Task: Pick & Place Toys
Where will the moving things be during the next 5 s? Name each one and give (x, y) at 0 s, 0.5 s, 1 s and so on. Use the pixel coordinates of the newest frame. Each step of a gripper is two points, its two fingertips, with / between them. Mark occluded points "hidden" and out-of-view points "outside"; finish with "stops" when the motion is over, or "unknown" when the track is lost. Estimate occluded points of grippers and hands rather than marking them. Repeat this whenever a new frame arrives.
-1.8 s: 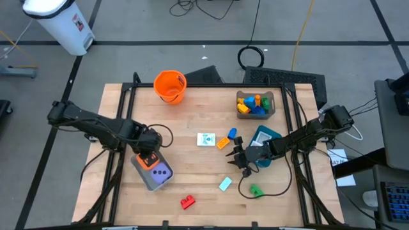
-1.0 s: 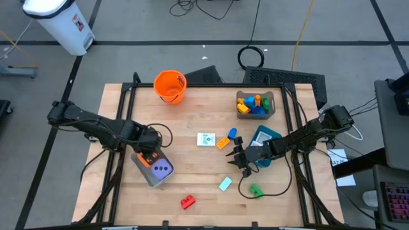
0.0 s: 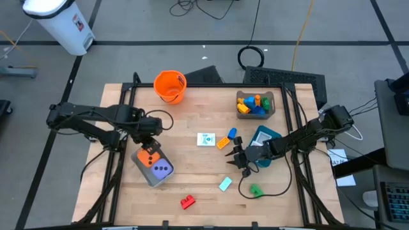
orange foam die: (148, 157) (148, 157) (149, 156) (149, 155) (152, 153) (151, 150) (151, 148) stops
light grey tray: (153, 165) (153, 165) (153, 165) (152, 162) (153, 160) (153, 158) (153, 157) stops
robot's left gripper: (144, 144)/(148, 148) (150, 152)/(152, 153) (147, 153)/(147, 153) (140, 154)/(141, 155) (145, 155)/(146, 156) (148, 146)/(149, 147) (150, 144)/(151, 145) (176, 123)/(177, 124) (204, 120)/(205, 122) (207, 107)/(208, 110) (209, 103)/(209, 106)
robot's right gripper: (226, 162)/(225, 156) (226, 162)/(225, 156) (226, 162)/(225, 156) (226, 162)/(225, 156) (226, 162)/(225, 156) (226, 162)/(225, 156) (226, 162)/(225, 156) (225, 162)/(223, 156) (220, 151)/(221, 145) (218, 132)/(218, 129) (220, 115)/(221, 113)

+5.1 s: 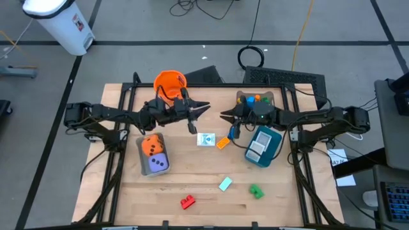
robot's left gripper: (209, 103)/(210, 106) (212, 104)/(214, 115) (214, 111)/(215, 124) (215, 122)/(214, 135) (211, 160)/(205, 172) (206, 154)/(201, 166) (205, 151)/(201, 162) (205, 150)/(201, 161) (206, 144)/(203, 155) (206, 137)/(204, 148) (206, 136)/(204, 146)
robot's right gripper: (220, 115)/(221, 113) (220, 116)/(221, 113) (220, 116)/(221, 113) (220, 116)/(221, 113) (218, 119)/(218, 117) (221, 121)/(221, 119) (231, 126)/(232, 123) (228, 132)/(229, 126) (234, 141)/(230, 129) (236, 135)/(231, 126) (237, 134)/(230, 126)

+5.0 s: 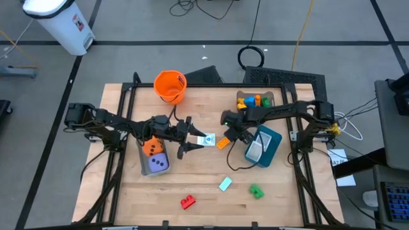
robot's left gripper: (206, 136)/(204, 146) (206, 136)/(204, 146) (206, 136)/(204, 146) (206, 136)/(204, 146) (206, 136)/(204, 146) (206, 136)/(204, 146) (206, 136)/(204, 146) (206, 136)/(204, 146) (206, 136)/(204, 146) (207, 123)/(207, 135) (207, 114)/(208, 126)
robot's right gripper: (237, 134)/(230, 126) (233, 135)/(226, 127) (230, 135)/(227, 131) (228, 126)/(225, 122) (244, 97)/(244, 92) (241, 96)/(241, 90) (242, 96)/(243, 91) (242, 98)/(243, 93) (241, 98)/(242, 91) (235, 99)/(236, 90) (227, 127)/(226, 118)

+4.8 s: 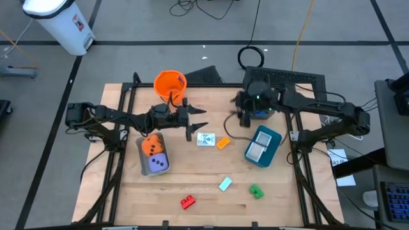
orange toy brick: (223, 142) hidden hidden hidden hidden (223, 142) (223, 137) (224, 130) hidden hidden hidden
robot's left gripper: (207, 112)/(208, 123) (209, 133)/(206, 144) (207, 151)/(204, 163) (206, 154)/(203, 165) stops
robot's right gripper: (230, 109)/(231, 100) (227, 148)/(224, 139) (222, 153)/(219, 144) (218, 149)/(215, 139) (222, 147)/(219, 138) (223, 146)/(221, 137) (224, 144)/(223, 139) (234, 123)/(234, 117) (257, 110)/(258, 104) stops

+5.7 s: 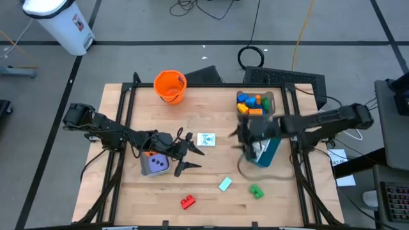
light turquoise toy brick: (225, 184) (225, 184) (225, 184) (225, 184) (225, 184) (226, 175) (228, 151) (253, 105) (262, 102) hidden hidden
robot's right gripper: (231, 145)/(230, 135) (225, 182)/(220, 174) (227, 190)/(221, 182) (227, 189)/(221, 182) (229, 189)/(223, 182) (227, 186)/(223, 180) (228, 157)/(226, 151) (253, 112)/(255, 107) (265, 108)/(269, 104) (267, 114)/(271, 109) (265, 112)/(270, 106)

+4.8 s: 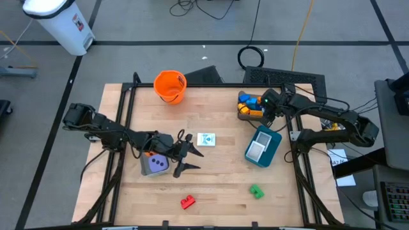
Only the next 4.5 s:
robot's left gripper: (204, 157)/(201, 168) (204, 157)/(201, 168) (204, 158)/(200, 170) (201, 168)/(197, 179) (199, 174)/(194, 186) (199, 173)/(194, 185) (197, 177)/(192, 189) (194, 182)/(190, 194) (193, 182)/(189, 194) (194, 179)/(191, 191)
robot's right gripper: (266, 114)/(271, 108) (255, 114)/(259, 108) (242, 142)/(241, 136) (240, 182)/(238, 175) (258, 203)/(259, 200) (257, 193)/(259, 190) (243, 194)/(243, 190) (233, 199)/(230, 194) (233, 189)/(232, 185) (247, 193)/(248, 186)

